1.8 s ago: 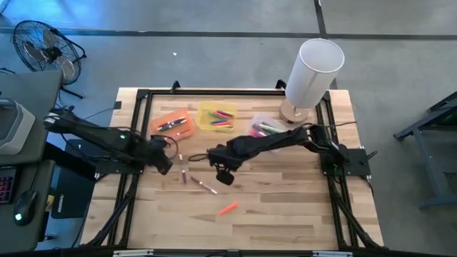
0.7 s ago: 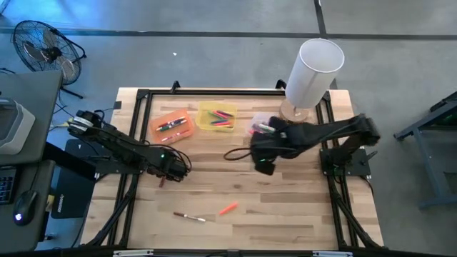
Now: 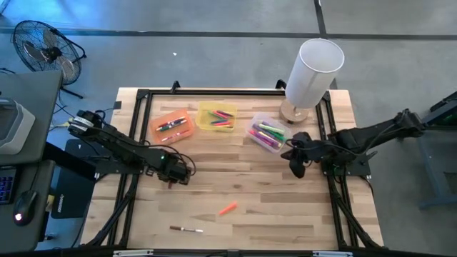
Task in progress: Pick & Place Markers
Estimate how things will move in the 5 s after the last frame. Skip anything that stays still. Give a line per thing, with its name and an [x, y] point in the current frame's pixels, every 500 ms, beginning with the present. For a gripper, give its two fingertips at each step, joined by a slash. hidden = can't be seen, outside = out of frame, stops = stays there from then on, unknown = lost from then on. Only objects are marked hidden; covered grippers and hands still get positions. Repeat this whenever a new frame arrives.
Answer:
white marker with maroon cap: [173, 175] [173, 175] [179, 151] [177, 139] [175, 128] stops
white marker with brown cap: [186, 229] [186, 230] [187, 224] [190, 216] [192, 208] [198, 198] [204, 188] [209, 178] [217, 170] [225, 162] hidden
robot's left gripper: [174, 178]/[175, 178] [174, 177]/[175, 177] [181, 153]/[182, 154] [174, 127]/[174, 128] [171, 127]/[173, 130] [179, 128]/[182, 130] [201, 152]/[201, 152] [194, 174]/[194, 174] [183, 171]/[183, 171] [177, 172]/[177, 172] [175, 175]/[175, 175]
robot's right gripper: [281, 157]/[281, 157] [281, 156]/[281, 156] [280, 155]/[280, 155] [278, 150]/[278, 150] [277, 142]/[277, 142] [277, 143]/[277, 143] [277, 143]/[277, 143] [268, 142]/[268, 142] [228, 156]/[228, 156] [224, 167]/[227, 163] [234, 166]/[235, 165]

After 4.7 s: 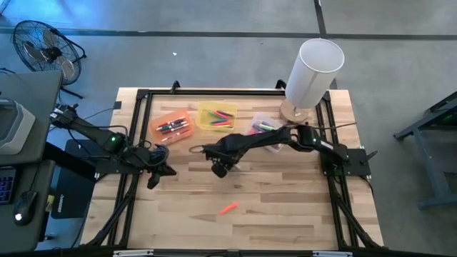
white marker with brown cap: [228, 160] hidden hidden [206, 143] [204, 145] hidden hidden hidden hidden hidden [176, 132]
robot's left gripper: [176, 174]/[176, 174] [175, 175]/[175, 175] [180, 169]/[180, 170] [191, 148]/[192, 157] [204, 141]/[205, 150] [212, 142]/[213, 148] [212, 144]/[213, 146] [192, 125]/[193, 126] [171, 124]/[172, 125] [169, 129]/[172, 133] [183, 129]/[186, 134]
robot's right gripper: [229, 165]/[233, 161] [234, 166]/[235, 165] [230, 162]/[231, 161] [215, 148]/[216, 147] [209, 152]/[209, 150] [209, 151]/[209, 150] [209, 151]/[210, 147] [218, 153]/[221, 147] [217, 164]/[220, 159] stops

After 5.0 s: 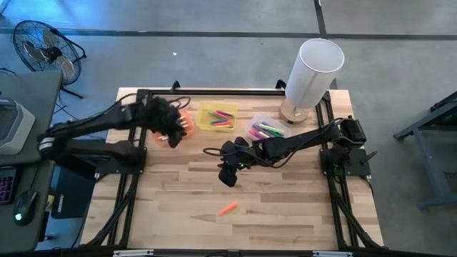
orange highlighter: [228, 208] [228, 208] [228, 208] [226, 209] [227, 205] [226, 160] [225, 114] [223, 115] stops
robot's left gripper: [183, 129]/[186, 134] [188, 145]/[189, 151] [187, 148]/[187, 154] [183, 151]/[184, 157] [183, 151]/[184, 157] [185, 150]/[186, 156] [185, 141]/[187, 147] [185, 140]/[187, 146] [184, 140]/[186, 145] [185, 145]/[186, 151] [181, 147]/[181, 153]
robot's right gripper: [218, 167]/[221, 161] [234, 185]/[234, 182] [235, 211]/[235, 210] [232, 212]/[231, 206] [235, 206]/[235, 205] [225, 163]/[225, 162] [227, 118]/[227, 117] [224, 115]/[225, 112] [223, 115]/[224, 114] [214, 139]/[214, 139] [218, 172]/[218, 172]

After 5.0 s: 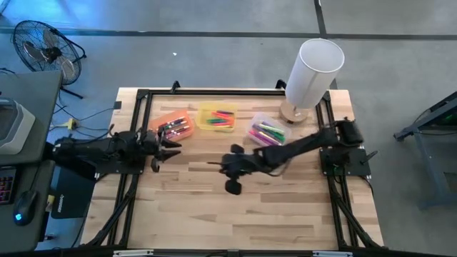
robot's right gripper: [218, 172]/[218, 172] [257, 163]/[257, 163] [276, 159]/[276, 159] [285, 157]/[285, 157] [290, 157]/[290, 157] stops

